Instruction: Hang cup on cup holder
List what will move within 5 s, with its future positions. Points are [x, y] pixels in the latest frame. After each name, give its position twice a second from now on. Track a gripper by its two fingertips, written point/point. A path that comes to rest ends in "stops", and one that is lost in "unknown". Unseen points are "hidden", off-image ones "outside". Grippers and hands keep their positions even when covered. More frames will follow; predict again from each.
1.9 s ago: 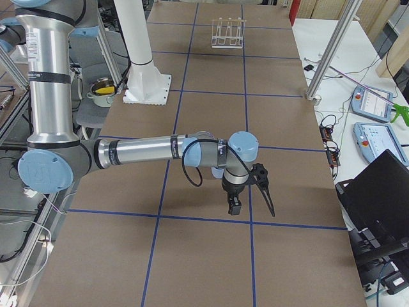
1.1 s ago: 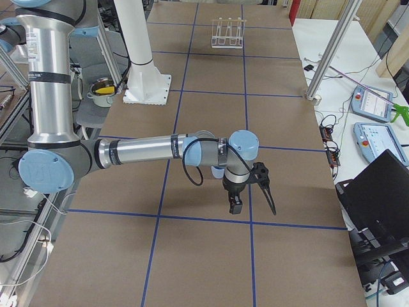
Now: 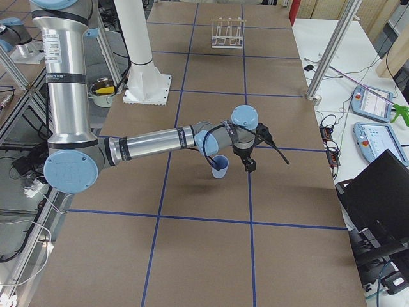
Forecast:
light blue cup: [219, 167] [219, 167] [219, 166] [224, 154] [229, 142] hidden hidden [220, 75] [208, 61] [201, 43] [197, 25]
robot's left gripper: outside outside outside outside outside outside outside [230, 0]/outside [222, 3]/outside [212, 13]/outside [202, 19]/[204, 3]
robot's right gripper: [235, 153]/[246, 170] [224, 159]/[233, 175] [220, 166]/[225, 175] [222, 166]/[223, 167] [229, 152]/[230, 153] [237, 126]/[237, 127] [234, 103]/[234, 104] [223, 87]/[224, 88] [212, 69]/[212, 70] [197, 49]/[198, 50] [196, 33]/[196, 34]

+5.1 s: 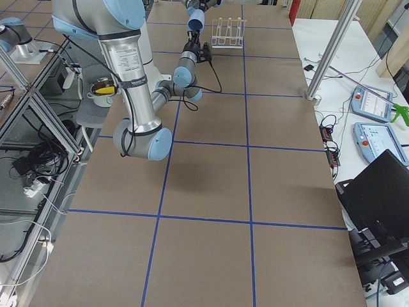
light blue cup: [196, 20] [198, 19] [200, 17] [200, 17] [199, 18] [198, 18] [199, 18] [207, 17] [216, 15] [226, 9] [234, 4]
robot's left gripper: [200, 19]/[203, 4] [199, 20]/[201, 4] [198, 20]/[200, 5] [197, 20]/[199, 7] [197, 19]/[199, 8] [197, 18]/[198, 8] [197, 18]/[199, 8] [201, 19]/[202, 8] [212, 16]/[213, 7] [225, 8]/[224, 1] [231, 1]/outside
robot's right gripper: [198, 31]/[198, 32] [201, 29]/[201, 30] [202, 27]/[202, 28] [201, 28]/[201, 29] [199, 27]/[200, 30] [197, 26]/[200, 34] [194, 31]/[199, 45] [215, 57]/[218, 72] [239, 93]/[240, 110] [241, 132]/[244, 151] [234, 168]/[239, 187]

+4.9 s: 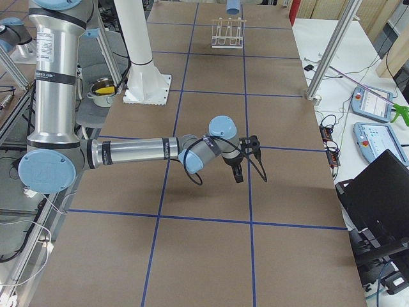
light blue cup: [233, 4] [237, 3] [240, 1] [241, 6] [241, 12] [242, 14] [242, 18] [240, 25] [238, 32] stops
robot's left gripper: [230, 2]/outside outside outside [239, 1]/[238, 1] [238, 9]/[237, 11] [238, 11]/[238, 13] [240, 13]/[239, 16] [239, 19]/[238, 19] [238, 18]/[238, 21] [238, 10]/[236, 16] outside/[235, 6]
robot's right gripper: [237, 159]/[241, 177] [228, 186]/[234, 206] [223, 193]/[230, 213] [223, 194]/[229, 214] stops

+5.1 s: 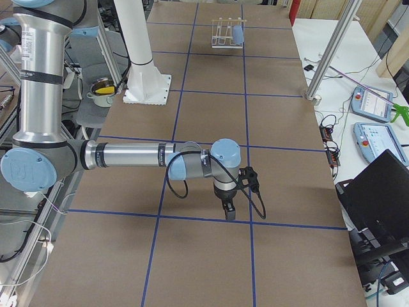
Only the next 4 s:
robot's left gripper: outside/[235, 3] outside outside stops
robot's right gripper: [222, 196]/[228, 217] [223, 197]/[229, 218] [231, 189]/[236, 211] [232, 186]/[236, 207] [232, 187]/[236, 208] [231, 188]/[235, 209] stops

